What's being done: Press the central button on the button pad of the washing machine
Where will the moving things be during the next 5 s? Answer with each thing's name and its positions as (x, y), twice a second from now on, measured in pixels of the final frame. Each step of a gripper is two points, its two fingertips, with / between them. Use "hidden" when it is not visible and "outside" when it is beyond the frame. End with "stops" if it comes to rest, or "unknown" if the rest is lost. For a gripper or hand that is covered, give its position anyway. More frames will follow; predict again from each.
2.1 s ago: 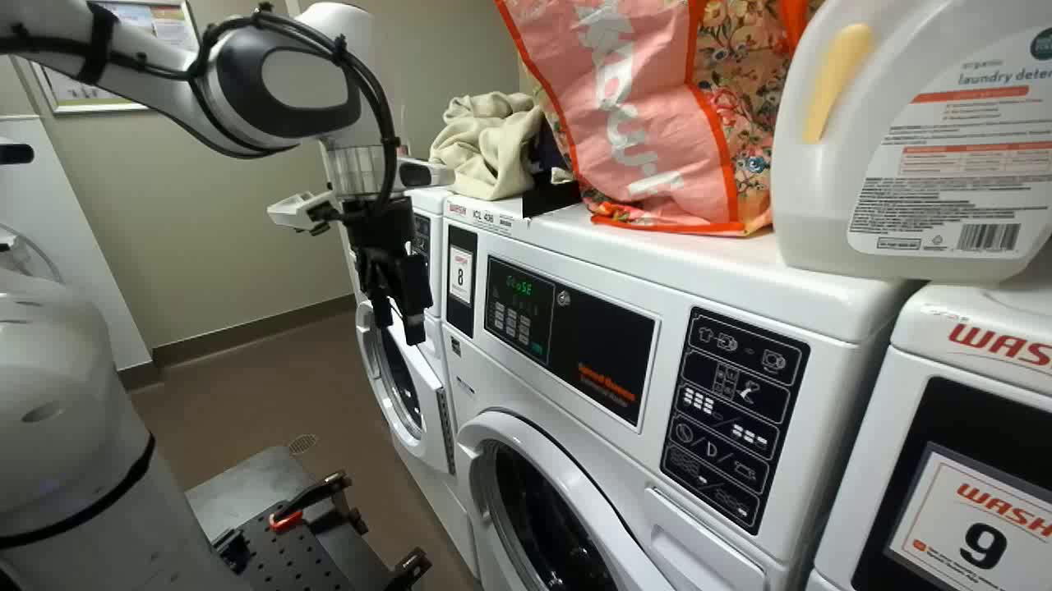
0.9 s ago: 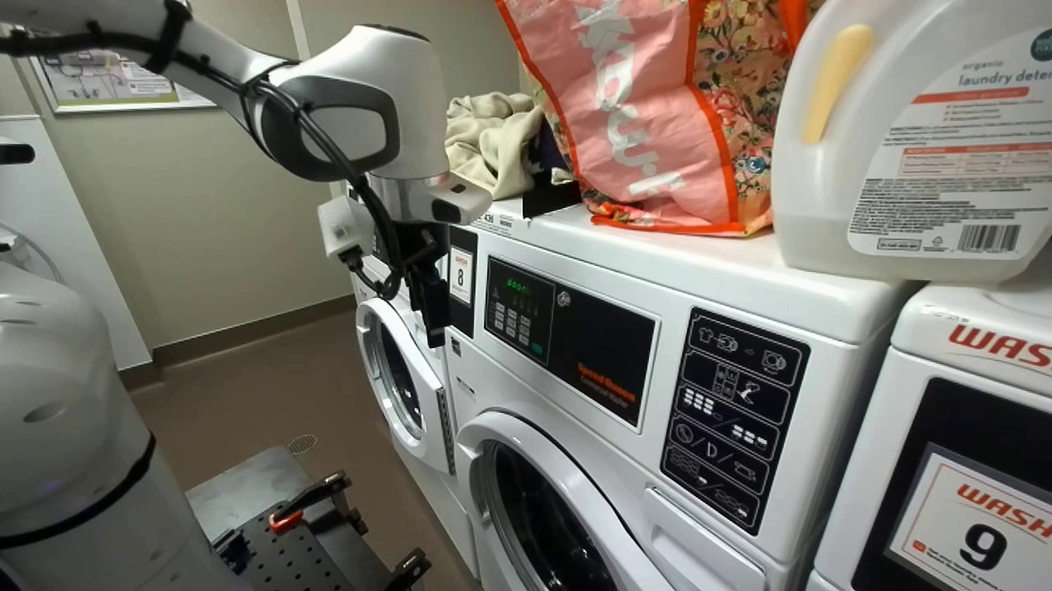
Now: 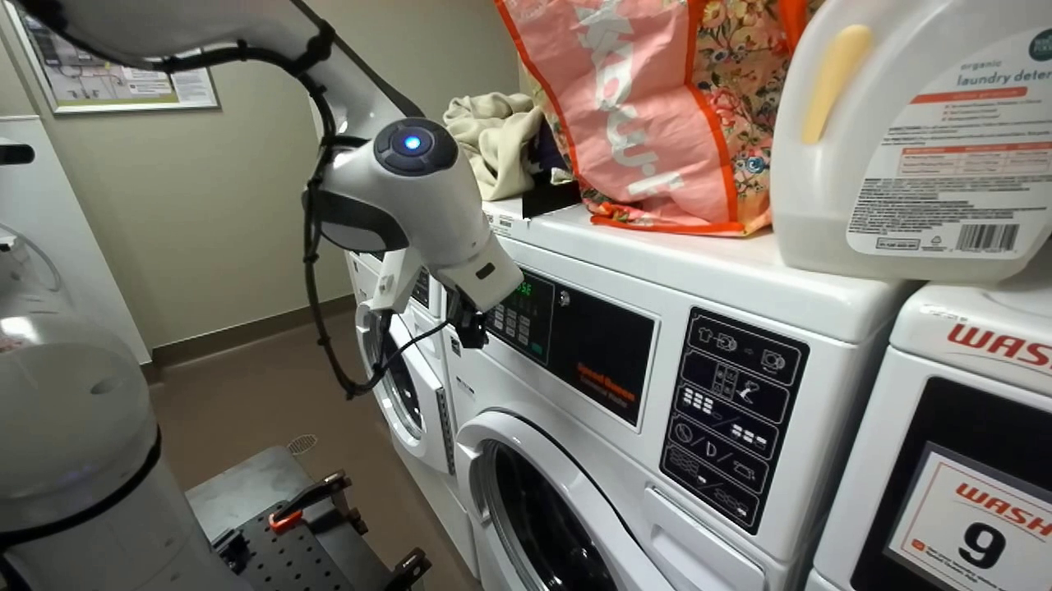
gripper: (484, 341)/(489, 292) (467, 367)/(478, 317) (463, 376)/(477, 325) (486, 376)/(499, 323) (509, 366)/(518, 327) (509, 338)/(510, 332) (498, 330)/(498, 330) (489, 327)/(489, 326) (474, 329)/(474, 328) (493, 330)/(493, 329) (491, 329)/(491, 328)

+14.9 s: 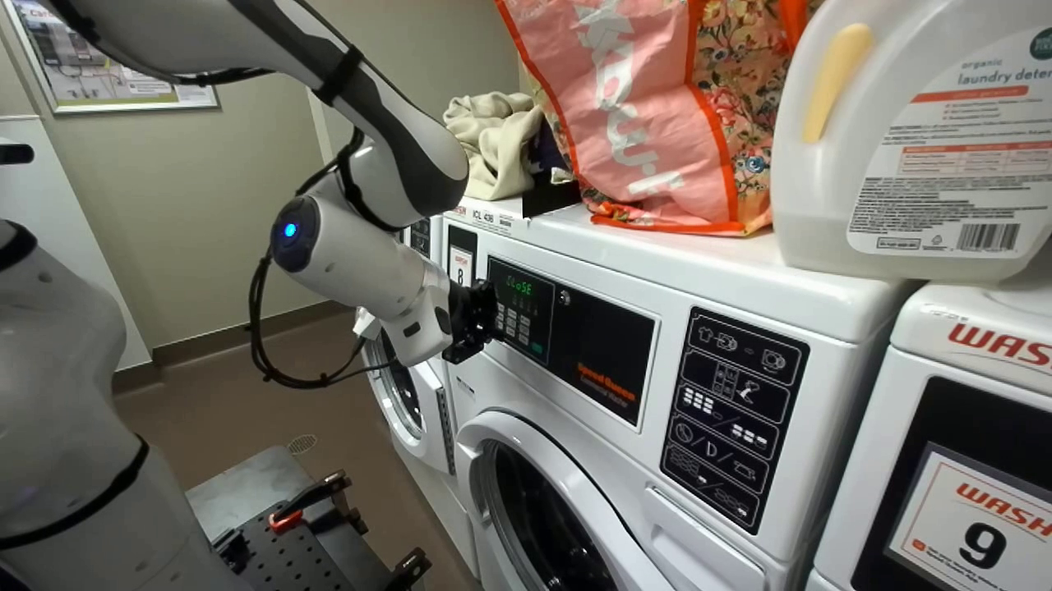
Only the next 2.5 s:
gripper: (496, 340)/(497, 339) (503, 336)/(503, 336) (503, 337)/(503, 337) (505, 341)/(505, 340) (508, 339)/(509, 338) (502, 316)/(502, 315)

